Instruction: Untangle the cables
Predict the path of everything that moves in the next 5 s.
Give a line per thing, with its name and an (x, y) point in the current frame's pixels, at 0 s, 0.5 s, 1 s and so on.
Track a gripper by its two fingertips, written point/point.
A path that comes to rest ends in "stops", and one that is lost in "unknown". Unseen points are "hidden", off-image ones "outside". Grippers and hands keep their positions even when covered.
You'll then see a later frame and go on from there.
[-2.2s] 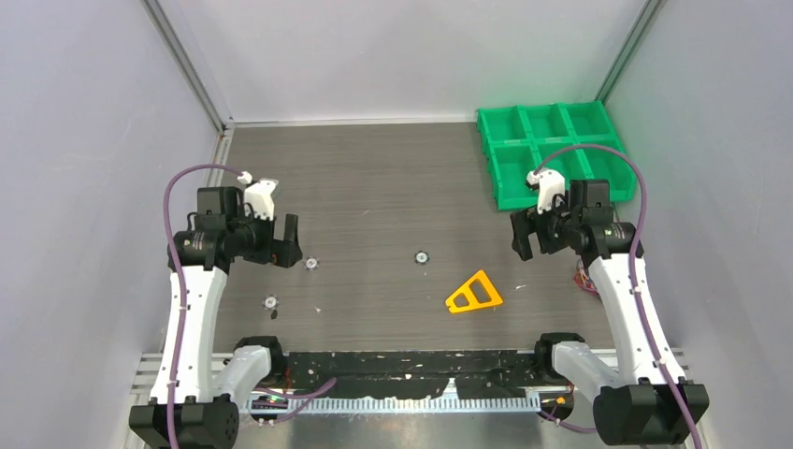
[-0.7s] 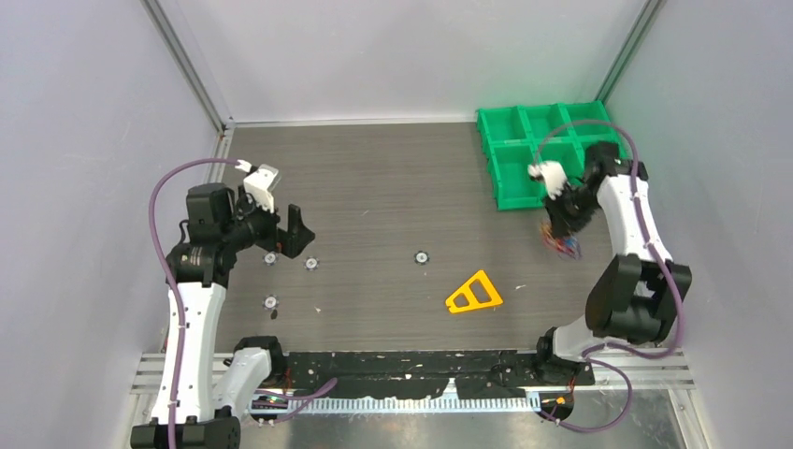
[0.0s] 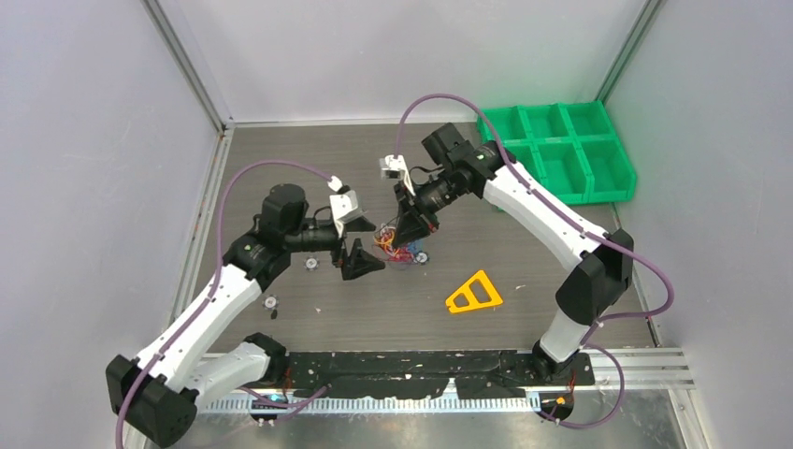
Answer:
black cable: (395, 244) (397, 223) (402, 204) (409, 198) (401, 203) (376, 202) (369, 190) (352, 199) (321, 208) (307, 201) (330, 195)
white cable: (392, 241) (392, 221) (392, 205) (399, 198) (396, 205) (375, 212) (370, 201) (353, 206) (323, 214) (309, 211) (333, 205)
yellow-orange cable: (389, 242) (386, 228) (388, 211) (400, 197) (395, 210) (378, 220) (373, 209) (354, 212) (320, 221) (307, 221) (334, 215)
red cable: (395, 249) (395, 232) (394, 216) (397, 209) (397, 221) (383, 229) (377, 218) (382, 207) (382, 200) (375, 203) (375, 216)
blue cable: (408, 252) (411, 232) (417, 215) (425, 210) (417, 222) (399, 218) (392, 198) (407, 196) (414, 194) (407, 199) (398, 226)
purple cable: (403, 253) (407, 233) (412, 217) (419, 213) (416, 221) (399, 221) (393, 203) (421, 183) (453, 169) (448, 173) (419, 203)
robot's left gripper: (376, 229)/(386, 263) (377, 237)/(378, 239) (353, 227)/(354, 228) (315, 224)/(316, 225) (361, 203)/(373, 233) (371, 217)/(372, 218) (373, 207)/(373, 207) (358, 216)/(359, 217) (307, 226)/(308, 226) (278, 224)/(279, 224) (331, 209)/(332, 209)
robot's right gripper: (394, 243)/(394, 241) (391, 231)/(391, 230) (423, 199)/(423, 198) (450, 183)/(450, 182) (399, 216)/(399, 214) (403, 221)/(409, 199) (392, 210)/(403, 195) (425, 173)/(426, 172) (472, 166)/(473, 166) (484, 154)/(485, 154) (406, 193)/(423, 177)

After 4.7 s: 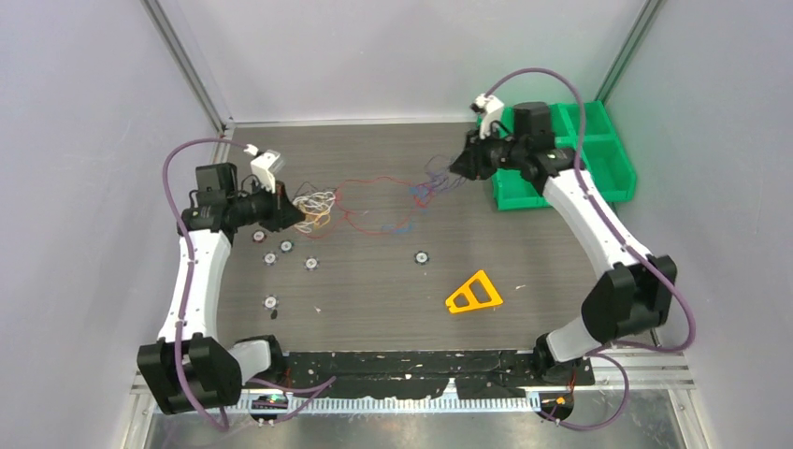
black cable: (312, 197) (348, 192) (344, 198) (340, 204) (342, 211) (357, 212) (367, 193) (376, 191) (431, 141) (460, 146) (443, 154)
white cable: (315, 206) (350, 205) (352, 206) (352, 206) (354, 214) (362, 223) (375, 204) (383, 206) (410, 167) (433, 161) (419, 178)
yellow-orange cable: (313, 217) (354, 212) (348, 219) (342, 225) (344, 232) (360, 236) (361, 220) (359, 239) (321, 191) (281, 227) (276, 225)
red cable: (375, 205) (375, 227) (374, 227) (372, 228) (371, 235) (375, 247) (383, 237) (382, 234) (359, 215) (345, 212) (347, 216)
blue cable: (410, 208) (386, 243) (384, 243) (382, 242) (382, 242) (385, 243) (385, 243) (386, 243) (379, 244) (374, 244) (371, 240)
purple cable: (439, 179) (399, 226) (399, 227) (399, 227) (399, 227) (399, 227) (401, 227) (398, 229) (399, 227) (399, 227) (392, 226)
robot's left gripper: (304, 215)/(305, 215) (343, 208)/(343, 209) (353, 218)/(353, 218) (333, 226)/(334, 226) (332, 230)/(333, 230) (352, 227)/(353, 228) (327, 215)/(342, 227) (348, 207)/(352, 209) (289, 217)/(290, 217) (261, 210)/(262, 210) (289, 190)/(290, 191)
robot's right gripper: (450, 170)/(455, 167) (382, 197)/(396, 180) (360, 187)/(361, 185) (402, 153)/(403, 152) (399, 174)/(419, 154) (352, 225)/(361, 198) (368, 196)/(369, 195) (367, 200)/(368, 199) (431, 143)/(432, 143) (461, 141)/(461, 140) (445, 155)/(446, 155)

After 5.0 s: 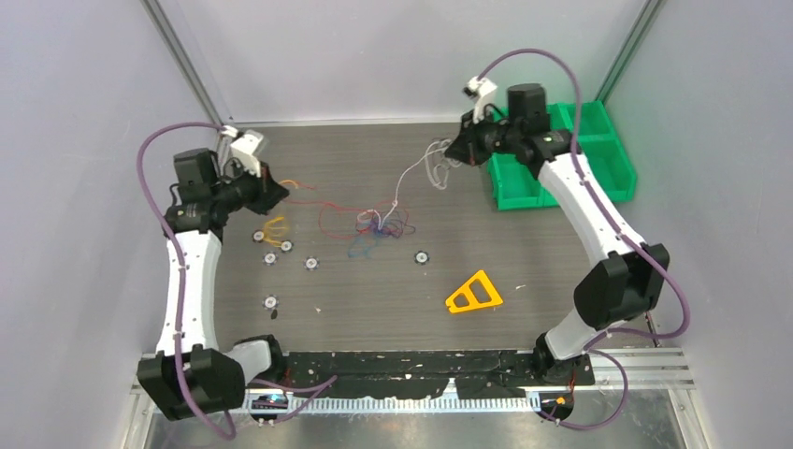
black cable: (442, 154) (419, 212) (421, 212) (413, 218) (449, 191) (454, 204) (416, 222) (419, 225) (423, 225) (431, 211) (422, 210)
white cable: (419, 179) (388, 235) (388, 238) (387, 241) (413, 189) (418, 205) (386, 230) (388, 229) (393, 223) (407, 209) (385, 205)
yellow-orange cable: (276, 224) (330, 239) (330, 242) (330, 241) (334, 238) (351, 237) (349, 237) (351, 238) (347, 238) (335, 239) (330, 239)
red cable: (347, 216) (358, 247) (358, 248) (355, 245) (348, 207) (361, 211) (366, 227) (367, 232) (365, 231) (356, 222) (349, 223)
blue cable: (370, 239) (373, 236) (373, 237) (368, 235) (353, 197) (358, 210) (364, 223) (366, 226) (364, 226) stops
purple cable: (392, 226) (381, 229) (382, 229) (376, 226) (353, 199) (366, 205) (375, 213) (378, 216) (378, 215) (378, 209) (372, 210)
robot's left gripper: (287, 190)/(288, 191) (311, 207)/(326, 212) (348, 225)/(363, 230) (367, 233)/(371, 233) (303, 192)/(303, 192) (306, 190)/(307, 190) (326, 209)/(344, 213) (378, 222)/(391, 225) (373, 219)/(373, 219) (293, 184)/(293, 184) (295, 194)/(310, 199)
robot's right gripper: (446, 154)/(447, 154) (419, 201)/(438, 188) (380, 221)/(397, 208) (388, 229)/(388, 228) (438, 170)/(439, 169) (442, 176)/(443, 175) (417, 208)/(435, 199) (397, 224)/(413, 218) (405, 220)/(406, 220) (434, 195)/(435, 194) (415, 185)/(416, 183)

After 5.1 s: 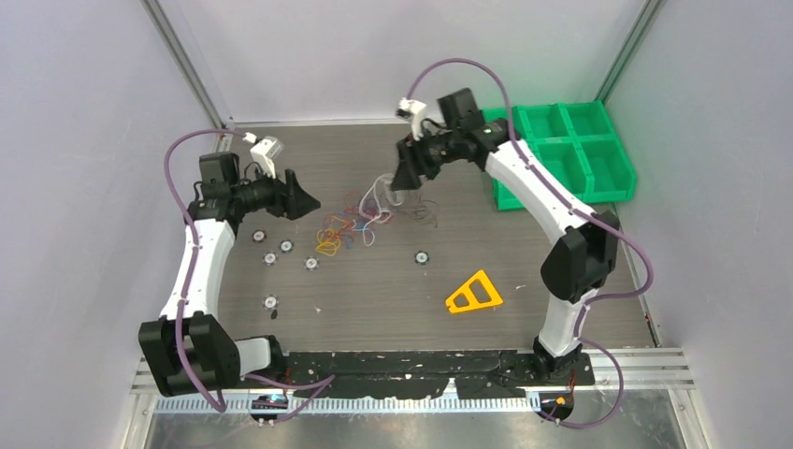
black cable: (419, 211) (403, 229) (403, 229) (406, 213) (416, 182) (414, 194) (427, 156) (463, 106) (487, 108) (408, 189) (408, 194)
white cable: (378, 205) (368, 237) (368, 237) (374, 230) (386, 215) (377, 232) (379, 234) (392, 241) stops
robot's left gripper: (301, 195)/(318, 202) (305, 202)/(324, 208) (308, 205)/(327, 210) (306, 199)/(326, 208) (363, 180)/(380, 213) (389, 200)/(390, 201) (366, 202)/(367, 204) (342, 219)/(354, 237) (338, 186)/(359, 213) (401, 143)/(417, 189) (407, 214)/(407, 215)
robot's right gripper: (393, 188)/(404, 177) (417, 225)/(436, 212) (405, 240)/(407, 239) (447, 176)/(448, 175) (429, 187)/(429, 186) (425, 181)/(426, 180) (460, 132)/(460, 131) (489, 92)/(490, 91) (499, 108)/(499, 107) (420, 178)/(420, 178) (423, 169)/(423, 169)

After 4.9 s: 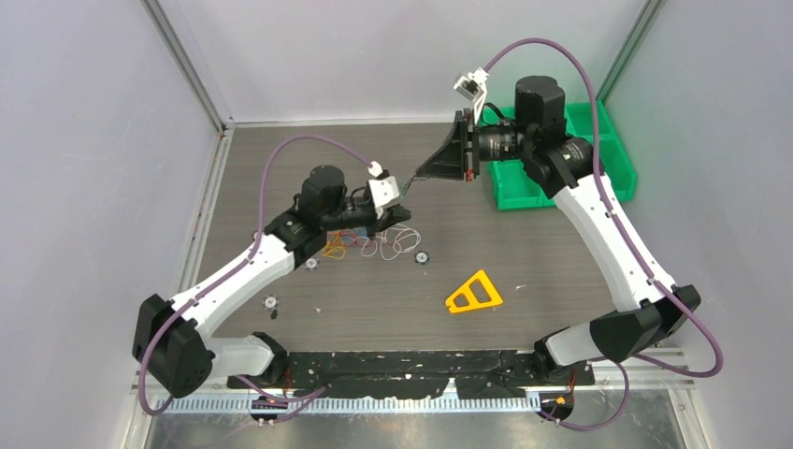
black cable: (408, 193) (414, 203) (414, 198) (413, 189) (424, 222) (430, 240) (426, 238) (422, 234) (421, 235) (424, 241) (436, 233)
robot's left gripper: (410, 213)/(411, 214) (402, 201)/(402, 202) (398, 191)/(398, 192) (403, 188)/(403, 188) (415, 220)/(415, 221) (418, 230)/(418, 231) (419, 229)/(419, 230) (408, 229)/(408, 230) (411, 233)/(411, 234) stops
robot's right gripper: (419, 171)/(419, 170) (437, 198)/(437, 197) (449, 187)/(450, 186) (452, 185)/(464, 148) (420, 225)/(420, 181) (409, 223)/(408, 208) (404, 220)/(404, 216) (423, 196)/(423, 195) (417, 224)/(417, 196) (403, 230)/(402, 218) (402, 223)/(402, 222)

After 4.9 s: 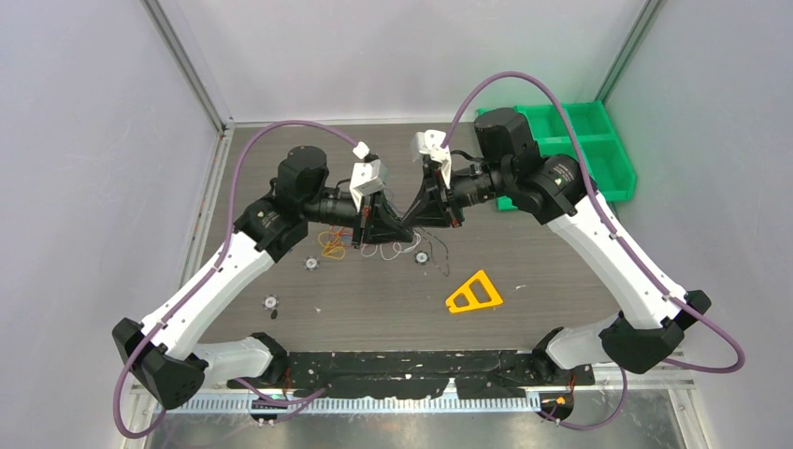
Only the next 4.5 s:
black cable: (429, 242) (469, 188) (510, 134) (471, 197) (457, 218) (448, 210) (451, 198) (444, 205) (447, 210) (450, 201)
robot's left gripper: (414, 237)/(414, 238) (407, 218)/(409, 245) (358, 189)/(376, 219) (398, 153)/(405, 191) (422, 189)/(423, 218) (438, 209)/(439, 210) (458, 194)/(458, 195) (432, 210)/(432, 211) (434, 217)/(434, 218) (418, 194)/(424, 227)
robot's right gripper: (402, 224)/(402, 222) (416, 203)/(416, 202) (516, 136)/(517, 135) (470, 188)/(471, 187) (445, 208)/(445, 207) (436, 185)/(436, 185) (431, 161)/(431, 160) (447, 176)/(454, 150) (427, 200)/(429, 184) (428, 187)/(428, 186)

